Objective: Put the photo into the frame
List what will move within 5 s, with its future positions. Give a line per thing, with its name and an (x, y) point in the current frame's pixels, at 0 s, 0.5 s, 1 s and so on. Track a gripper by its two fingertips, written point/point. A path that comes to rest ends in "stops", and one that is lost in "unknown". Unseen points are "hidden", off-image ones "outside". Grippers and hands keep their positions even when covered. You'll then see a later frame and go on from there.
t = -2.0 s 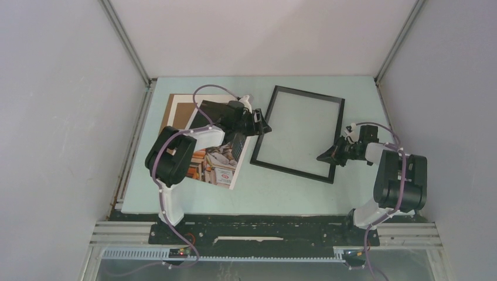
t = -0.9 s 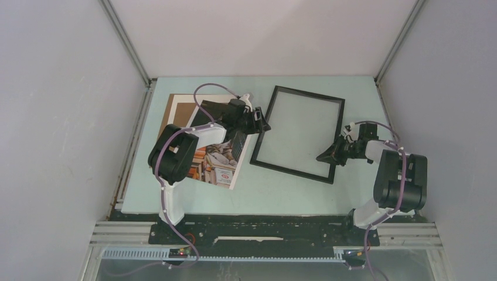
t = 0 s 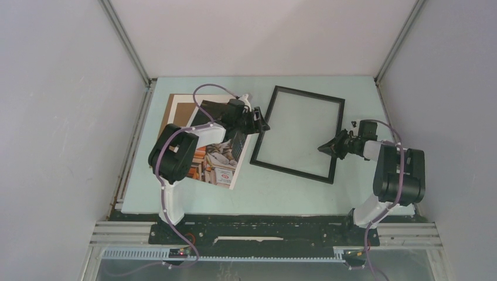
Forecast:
robot's left gripper: (258, 129)/(269, 127) (257, 131)/(269, 129) (258, 131)/(269, 129) (258, 131)/(269, 129) (258, 130)/(269, 128) (259, 126)/(269, 124) (258, 127)/(269, 125) (256, 133)/(268, 131) (256, 133)/(268, 131) (252, 126)/(265, 124) (187, 130)/(198, 118)
robot's right gripper: (319, 148)/(319, 149) (318, 149)/(318, 149) (319, 148)/(319, 148) (318, 149)/(318, 149) (317, 147)/(324, 154) (331, 147)/(347, 155) (317, 159)/(330, 166) (315, 168)/(327, 174) (314, 162)/(327, 167) (310, 154)/(326, 160) (244, 131)/(255, 135)

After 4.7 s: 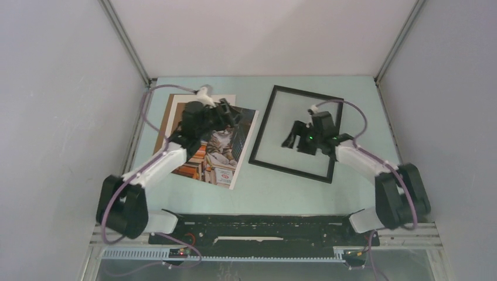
robot's left gripper: (230, 117)/(243, 114) (172, 138)/(182, 123) (165, 123)/(177, 110) (171, 131)/(182, 119) (160, 139)/(173, 128) (164, 138)/(177, 126) (176, 127)/(192, 118) (205, 132)/(220, 122) (204, 148)/(219, 139) (202, 153)/(219, 145) (202, 139)/(218, 130)
robot's right gripper: (283, 145)/(297, 150) (226, 120)/(237, 123) (231, 106)/(242, 110) (231, 99)/(240, 103) (221, 119)/(229, 121) (224, 120)/(233, 123) (251, 112)/(261, 115) (256, 117)/(268, 120) (241, 102)/(250, 106) (242, 102)/(252, 107) (236, 117)/(243, 121)

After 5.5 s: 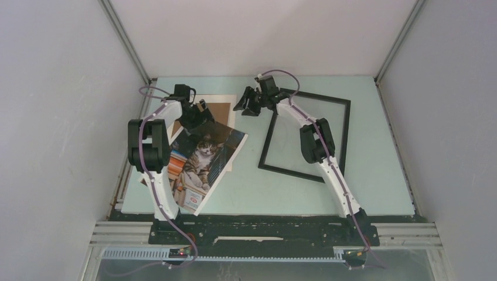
robot's left gripper: (200, 134)/(215, 124) (199, 135)/(214, 125) (201, 134)/(215, 124) (204, 122)/(219, 112) (214, 112)/(228, 102) (223, 115)/(234, 103) (228, 116)/(237, 102) (228, 116)/(235, 102) (231, 119)/(239, 105) (241, 122)/(249, 109) (223, 116)/(234, 103)
robot's right gripper: (234, 110)/(242, 114) (227, 113)/(235, 117) (221, 113)/(227, 118) (224, 115)/(229, 120) (230, 113)/(236, 118) (232, 114)/(236, 119) (231, 114)/(236, 119) (230, 113)/(233, 118) (233, 116)/(235, 120) (241, 115)/(244, 119) (240, 109)/(244, 113)

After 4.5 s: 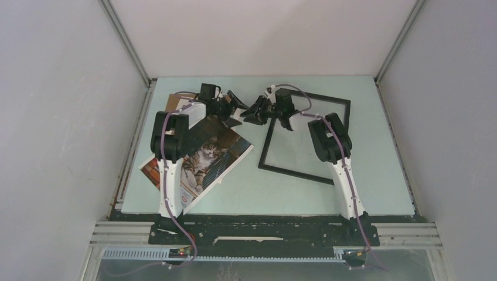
robot's left gripper: (241, 122)/(249, 109) (224, 117)/(234, 104) (223, 120)/(234, 107) (225, 121)/(235, 108) (225, 121)/(235, 108) (227, 121)/(236, 108) (236, 120)/(245, 107) (231, 122)/(245, 113) (222, 123)/(238, 117) (230, 124)/(246, 118) (242, 125)/(256, 116)
robot's right gripper: (242, 115)/(245, 119) (239, 110)/(244, 113) (242, 102)/(246, 105) (242, 99)/(246, 103) (236, 101)/(240, 105) (233, 107)/(235, 111) (247, 110)/(250, 115) (259, 109)/(265, 115) stops

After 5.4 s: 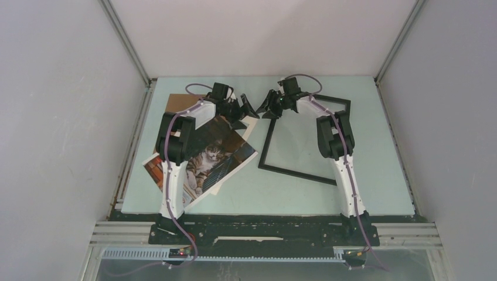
cat photo: (200, 160) (202, 164) (204, 166) (204, 166) (211, 160) (219, 153) (224, 145) (236, 130) (225, 141) (215, 159) (212, 167)
white mat border: (205, 147) (212, 155) (216, 158) (218, 158) (226, 150) (237, 138) (241, 127) (252, 111) (246, 113) (253, 111) (273, 114)
robot's left gripper: (247, 128)/(259, 118) (247, 128)/(259, 118) (247, 127)/(259, 117) (251, 128)/(262, 117) (252, 128)/(263, 118) (226, 112)/(240, 105) (206, 129)/(220, 119) (204, 125)/(218, 115) (194, 109)/(207, 100) (202, 119)/(213, 110) (199, 117)/(212, 106)
robot's right gripper: (257, 113)/(263, 117) (250, 114)/(254, 119) (249, 109)/(250, 115) (253, 113)/(254, 118) (254, 120)/(254, 120) (262, 93)/(262, 93) (265, 71)/(265, 71) (272, 59)/(272, 59) (265, 59)/(265, 59) (276, 61)/(276, 61) (316, 56)/(316, 56)

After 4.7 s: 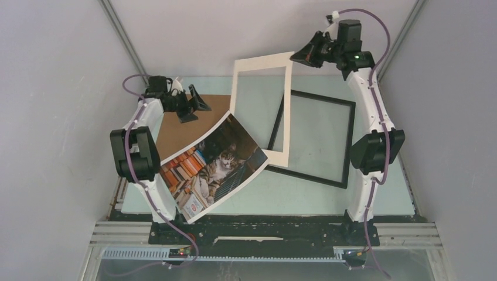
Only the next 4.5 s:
white mat border: (260, 109) (284, 119) (302, 129) (293, 134) (288, 137) (288, 137) (289, 135) (296, 130) (313, 126) (317, 129)
robot's left gripper: (198, 118)/(210, 109) (213, 118)/(225, 108) (235, 124)/(247, 114) (256, 138)/(268, 129) (257, 138)/(269, 128) (258, 139)/(269, 129) (258, 138)/(269, 128) (257, 129)/(269, 119) stops
robot's right gripper: (293, 57)/(293, 57) (331, 75)/(331, 75) (345, 100)/(345, 100) (339, 107)/(340, 114) (310, 131)/(316, 141) (308, 154)/(314, 162) (300, 157)/(302, 161) (317, 137)/(317, 137) (331, 134)/(331, 134) (340, 134)/(340, 134)

